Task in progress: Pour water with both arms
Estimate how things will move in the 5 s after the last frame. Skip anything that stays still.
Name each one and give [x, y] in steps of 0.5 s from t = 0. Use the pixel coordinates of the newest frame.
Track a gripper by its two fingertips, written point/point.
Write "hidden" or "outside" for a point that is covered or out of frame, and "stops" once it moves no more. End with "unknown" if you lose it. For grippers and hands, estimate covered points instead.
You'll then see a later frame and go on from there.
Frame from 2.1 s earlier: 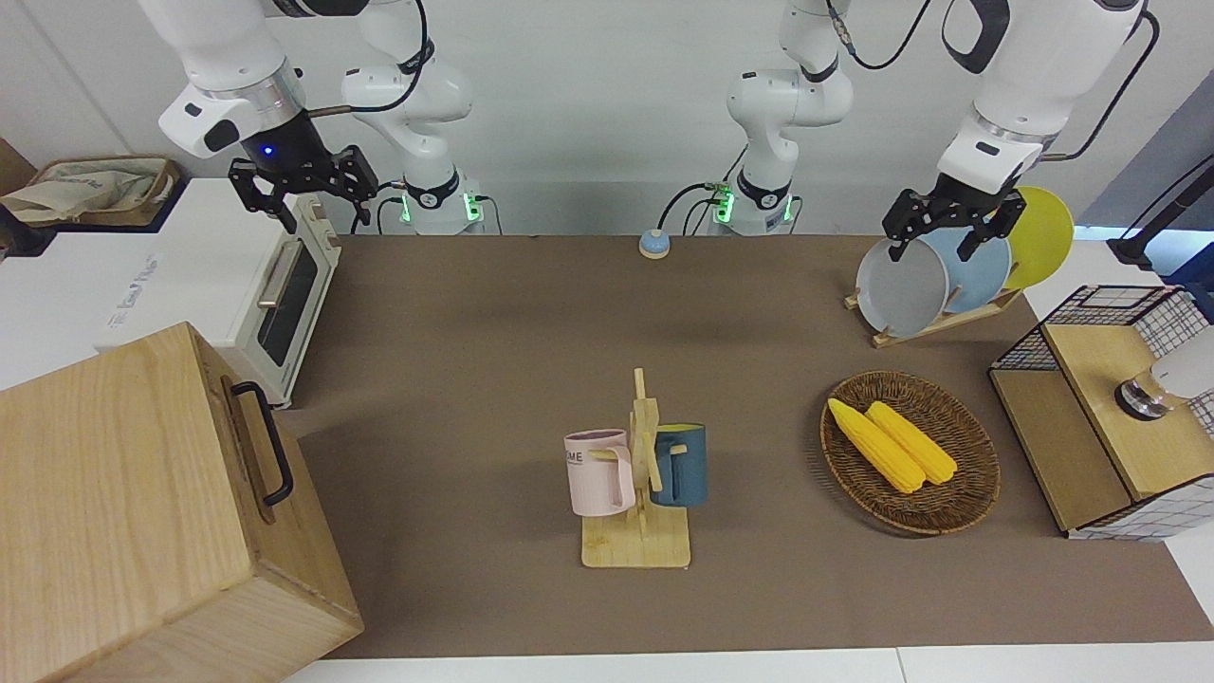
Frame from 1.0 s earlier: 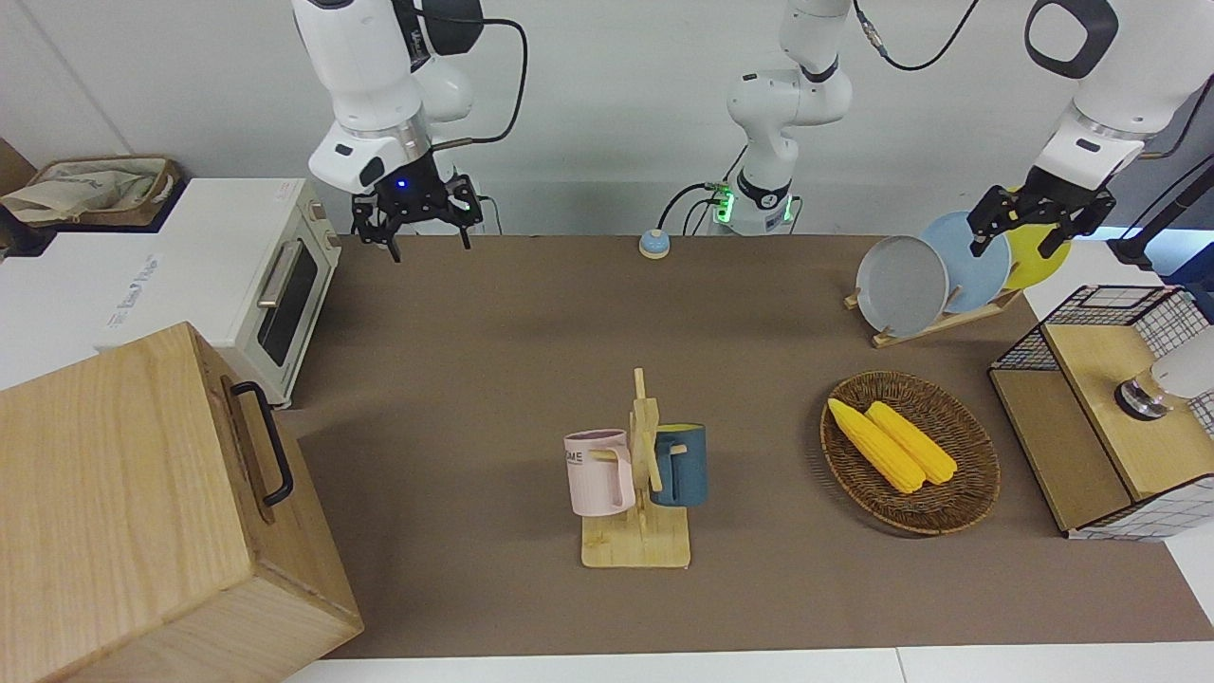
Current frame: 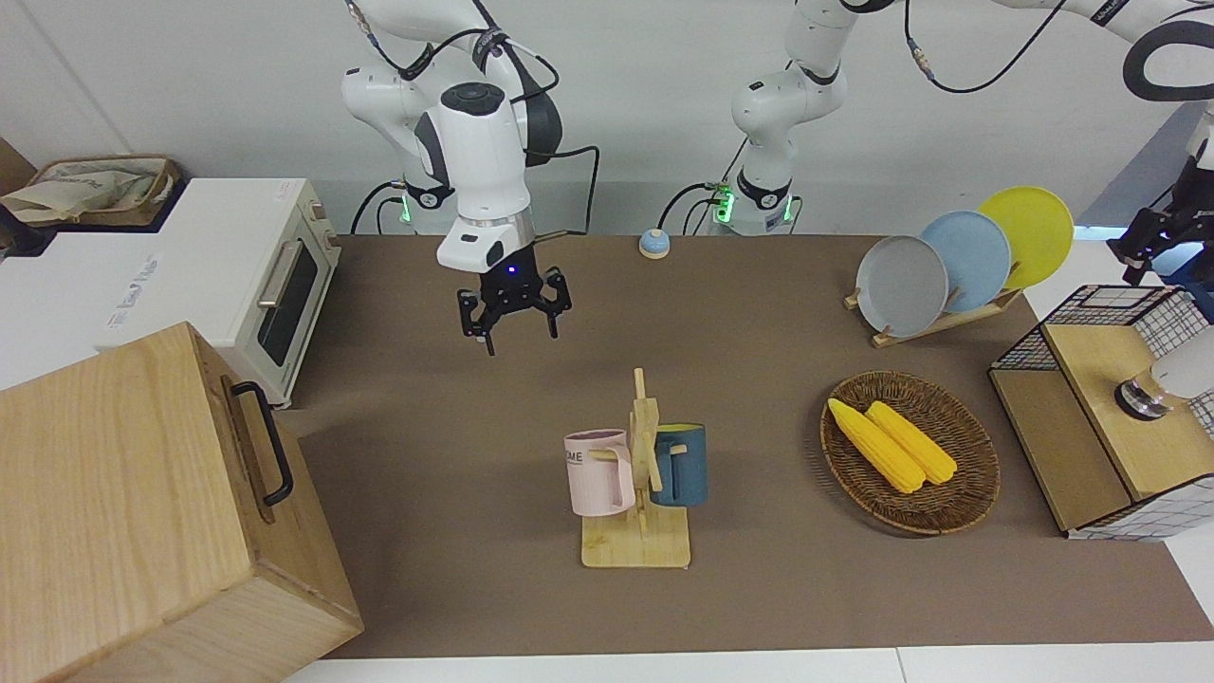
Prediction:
pink mug: [599, 472] [599, 472] [599, 472] [599, 472] [598, 472] [601, 472] [599, 472] [587, 474] [570, 472] [552, 469] [527, 466]
white bottle with steel base: [1174, 374] [1174, 374] [1174, 374] [1174, 374] [1176, 376] [1178, 378] [1178, 378] [1184, 379] [1192, 364] [1199, 344] [1204, 322]
left gripper: [491, 355]/[554, 338] [513, 403]/[574, 380] [520, 438]/[580, 414] [529, 460]/[580, 435] [552, 461]/[567, 444] [556, 459]/[565, 446] [556, 461]/[563, 448] [543, 461]/[552, 448] [526, 459]/[536, 446] [508, 456]/[518, 444] [484, 453]/[494, 442]
right gripper: [1129, 285]/[1187, 286] [1154, 324]/[1205, 319] [1164, 357]/[1205, 344] [1159, 378]/[1194, 361] [1155, 383]/[1174, 366] [1157, 389]/[1171, 368] [1159, 391]/[1172, 370] [1169, 391]/[1182, 370] [1183, 372]/[1193, 351] [1199, 348]/[1205, 328] [1210, 323]/[1212, 304]

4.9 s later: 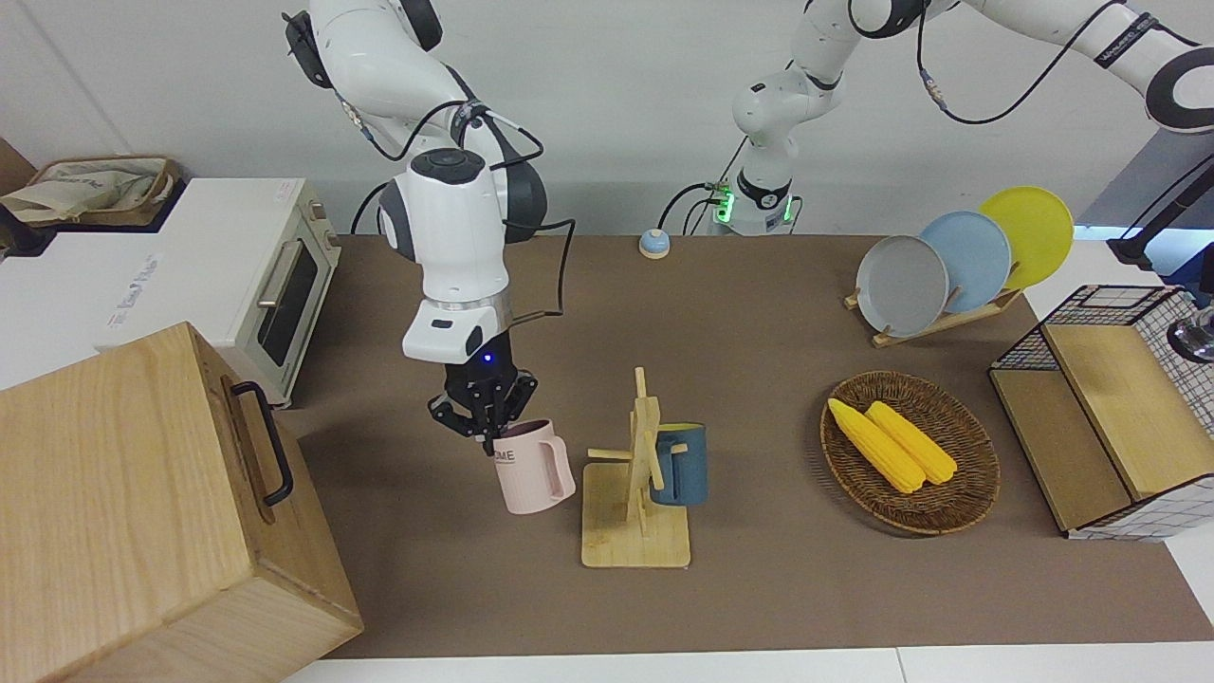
pink mug: [533, 467] [496, 463] [470, 441] [466, 391] [510, 336] [601, 308] [675, 317] [703, 331] [717, 340] stops
white bottle with steel base: [1205, 326] [1202, 295] [1196, 272] [1176, 258] [1142, 241] [1068, 230] [981, 233] [918, 248] [859, 264] [849, 265] [838, 266]
left gripper: [489, 453]/[499, 442] [454, 450]/[464, 438] [428, 429]/[438, 417] [429, 379]/[440, 369] [480, 323]/[491, 315] [584, 293]/[597, 287] [668, 298]/[679, 292] [701, 313]/[710, 306] [711, 321]/[721, 311] [672, 304]/[705, 304] [634, 286]/[689, 296]
right gripper: [1210, 326]/[1212, 307] [1207, 299]/[1212, 280] [1195, 278]/[1206, 258] [1160, 270]/[1176, 250] [1102, 262]/[1125, 243] [1021, 252]/[1053, 237] [941, 252]/[977, 241] [882, 262]/[919, 257] [829, 273]/[867, 269] [819, 272]/[857, 269] [810, 271]/[848, 269]

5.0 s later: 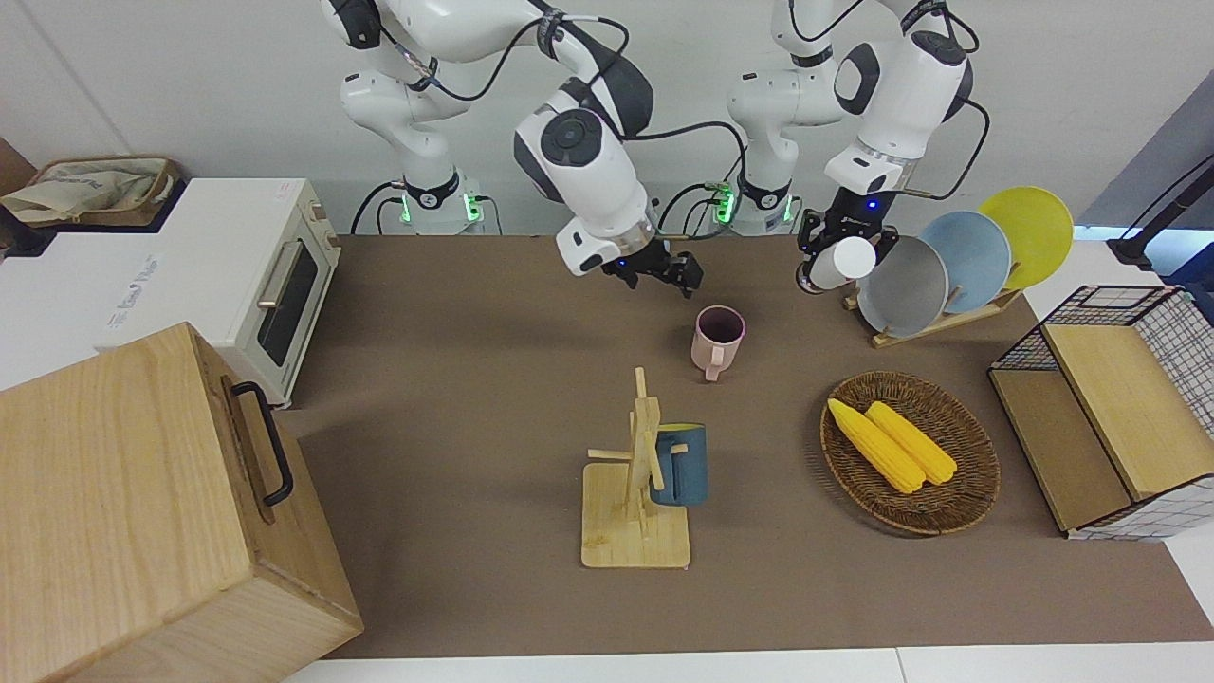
white bottle with steel base: [838, 266] [792, 264] [753, 264] [744, 270] [741, 275] [740, 279] [743, 284] [748, 289] [748, 293] [743, 291] [738, 288]
left gripper: [634, 286]/[689, 296] [496, 262]/[561, 266] [364, 264]/[434, 266] [306, 249]/[379, 248] [291, 243]/[367, 240] stops
right gripper: [810, 271]/[848, 269] [768, 267]/[808, 267] [730, 264]/[772, 266] [724, 268]/[764, 270] [722, 270]/[762, 273] [721, 271]/[761, 275] [724, 273]/[763, 278] [729, 276]/[769, 282] [730, 280]/[770, 286] [726, 278]/[766, 284] [721, 275]/[761, 281]

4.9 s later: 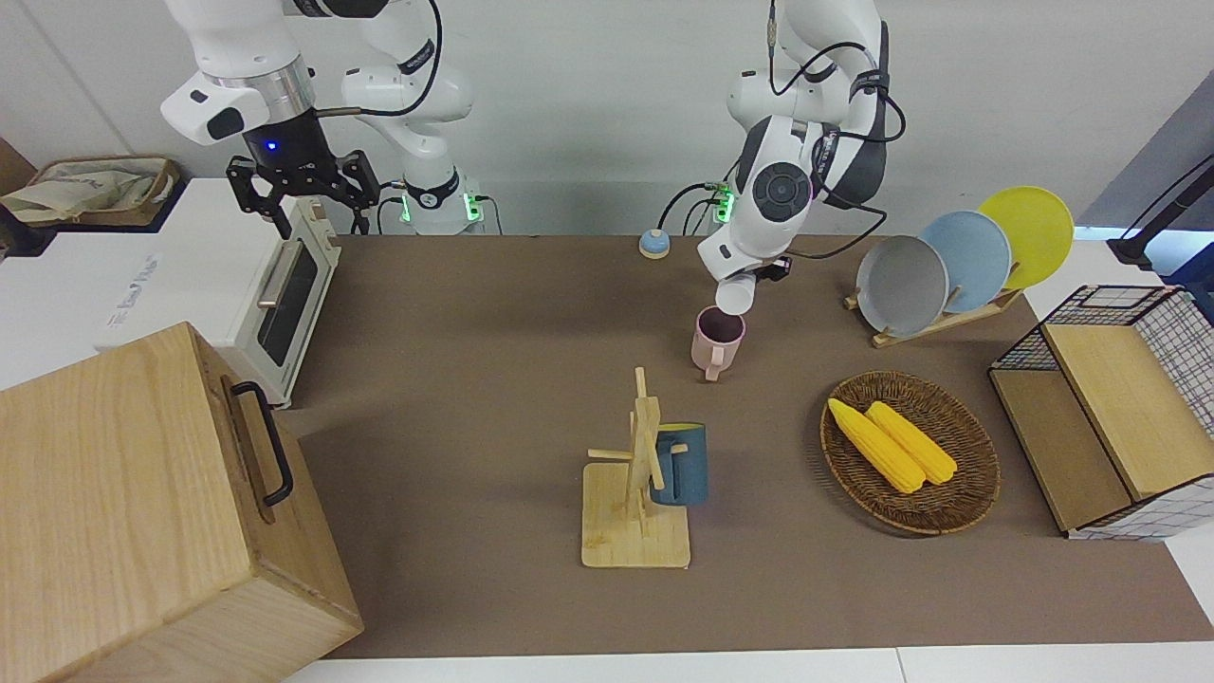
white bottle with steel base: [738, 288] [737, 288] [736, 288] [735, 288] [734, 287] [734, 286] [734, 286] [732, 279] [740, 279] [777, 288] [844, 300]
right gripper: [721, 275]/[761, 281] [720, 275]/[760, 281] [719, 275]/[759, 281] [718, 274]/[758, 280] [717, 273]/[757, 279] [717, 273]/[757, 279] [717, 273]/[757, 279] [714, 271]/[753, 275] [717, 276]/[760, 277] [750, 293]/[794, 291] [814, 314]/[855, 307]

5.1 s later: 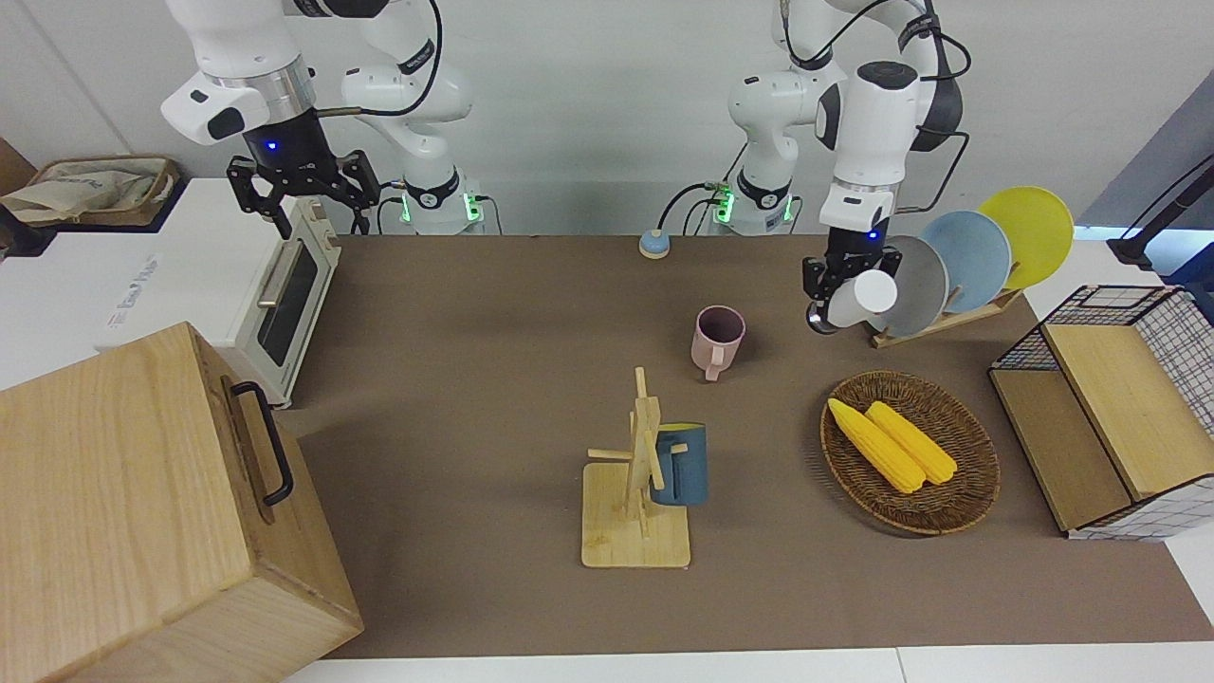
white bottle with steel base: [854, 302] [966, 296] [1076, 305] [1161, 320] [1177, 335] [1194, 350] [1190, 369] [1183, 376] stops
right gripper: [823, 317]/[863, 309] [929, 322]/[961, 302] [1035, 335]/[1062, 308] [1124, 346]/[1144, 317] [1156, 349]/[1174, 323] [1189, 352]/[1204, 329] [1179, 371]/[1194, 350] [1168, 385]/[1182, 364] [1165, 391]/[1179, 368] [1163, 389]/[1184, 367] [1160, 381]/[1195, 361]

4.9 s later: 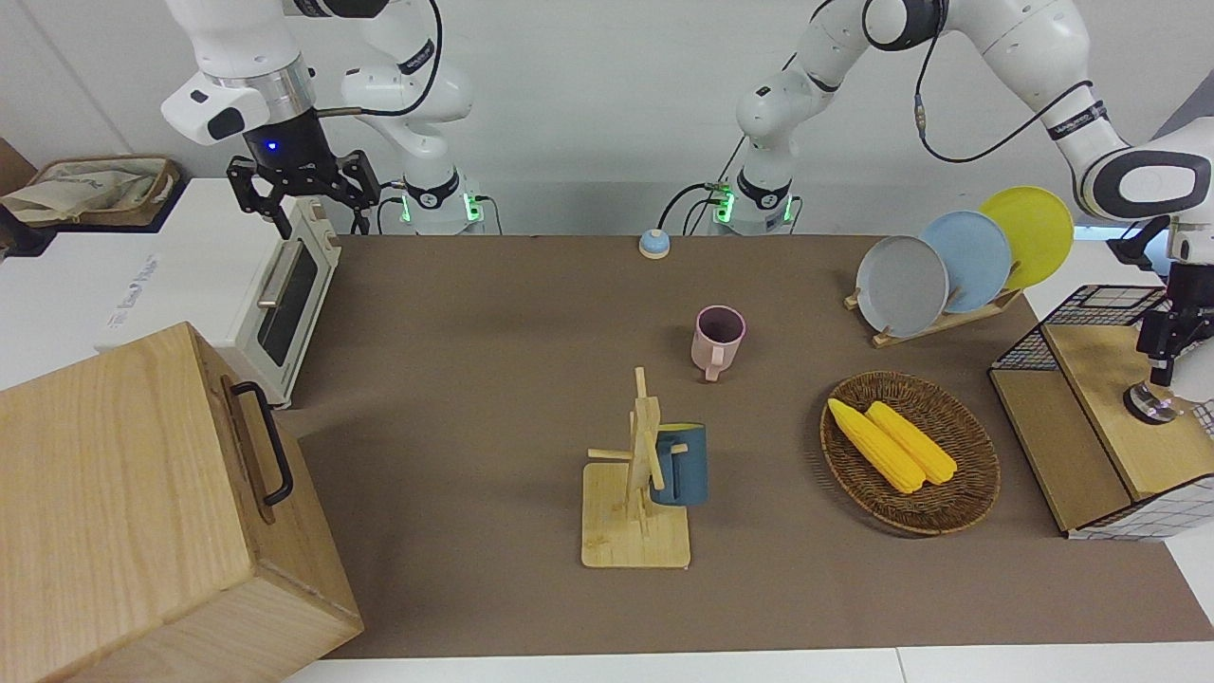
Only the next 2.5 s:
right gripper: [1159, 385]/[1193, 364] [1164, 351]/[1208, 341] [1148, 302]/[1201, 300] [1108, 263]/[1167, 262] [1019, 252]/[1087, 252] [924, 256]/[993, 258]

